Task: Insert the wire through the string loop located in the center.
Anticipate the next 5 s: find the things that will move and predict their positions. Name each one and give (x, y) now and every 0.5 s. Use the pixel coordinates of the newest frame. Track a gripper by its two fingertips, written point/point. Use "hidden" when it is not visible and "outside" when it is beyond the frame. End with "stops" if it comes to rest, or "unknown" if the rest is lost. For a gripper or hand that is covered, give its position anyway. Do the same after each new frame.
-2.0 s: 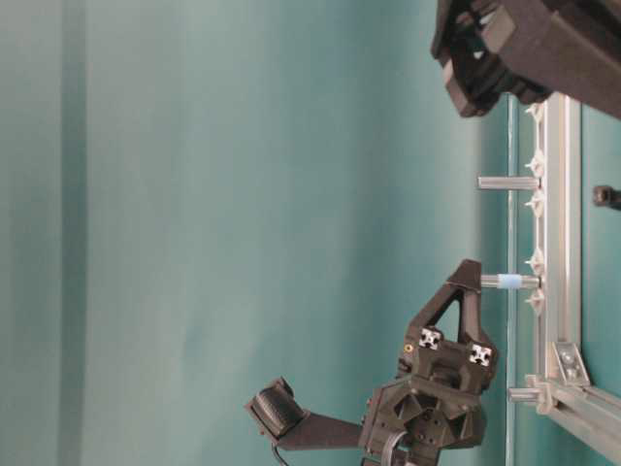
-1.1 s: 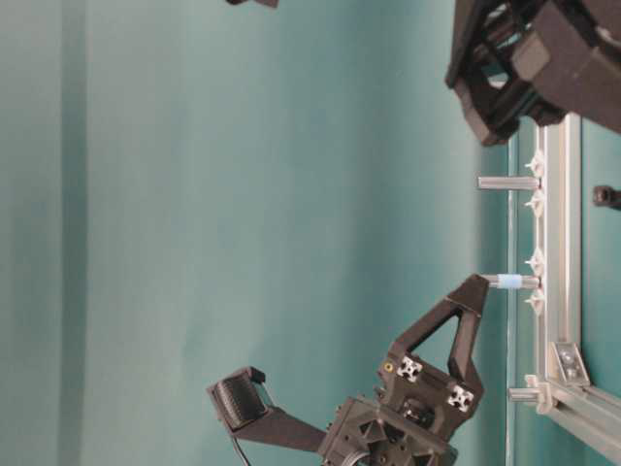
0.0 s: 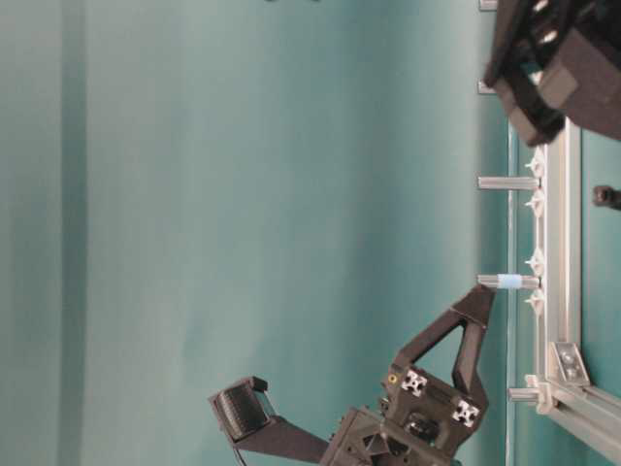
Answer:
left gripper: (488, 286)/(485, 285) (491, 289)/(488, 288) (493, 291)/(490, 290) (500, 295)/(497, 293) (501, 295)/(498, 293) (504, 298)/(501, 296) (505, 299)/(502, 297) stops

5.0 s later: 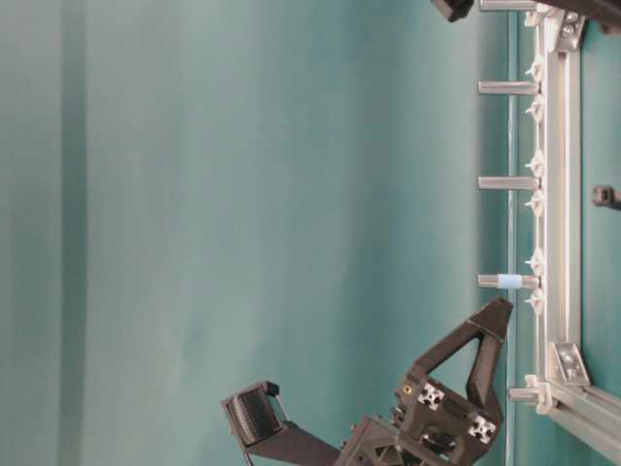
left gripper: (507, 301)/(505, 299) (509, 300)/(506, 298) (511, 300)/(508, 298) (512, 299)/(509, 297) (515, 298)/(512, 297) (517, 298)/(514, 296) (520, 297)/(517, 295) (534, 301)/(530, 297) (532, 327)/(524, 321) (542, 340)/(533, 333) (560, 328)/(544, 314)

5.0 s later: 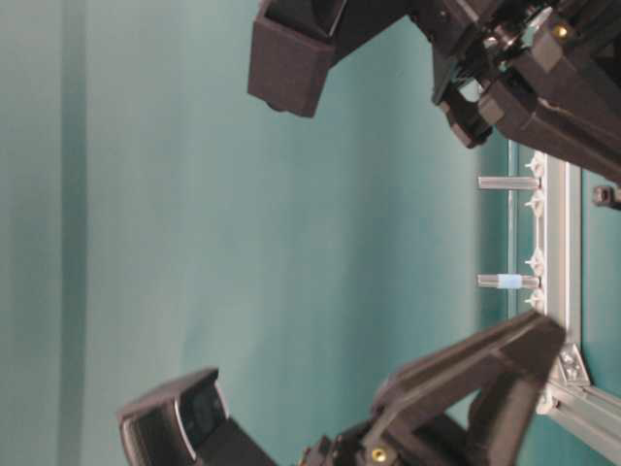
left gripper: (560, 328)/(543, 315) (611, 313)/(609, 285) outside outside outside outside outside outside outside outside outside
right gripper: outside outside outside outside outside outside outside outside outside (619, 118)/(619, 85) (613, 94)/(619, 60)

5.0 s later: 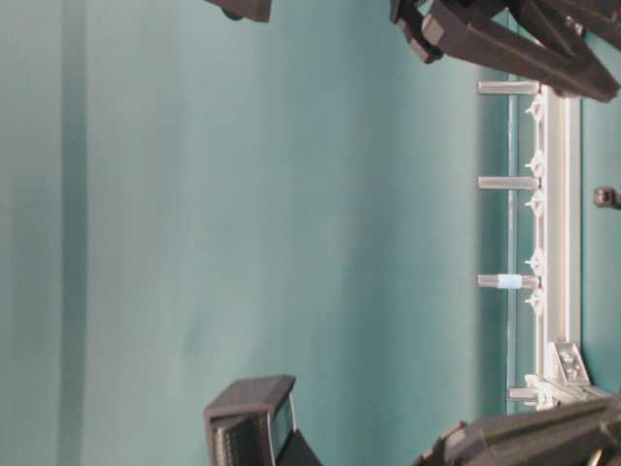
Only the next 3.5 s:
right gripper: (613, 94)/(619, 60) (614, 94)/(619, 60) (614, 94)/(619, 60) (614, 94)/(619, 60) (614, 94)/(619, 60) (614, 94)/(619, 60) (614, 94)/(619, 60) (563, 83)/(599, 50)

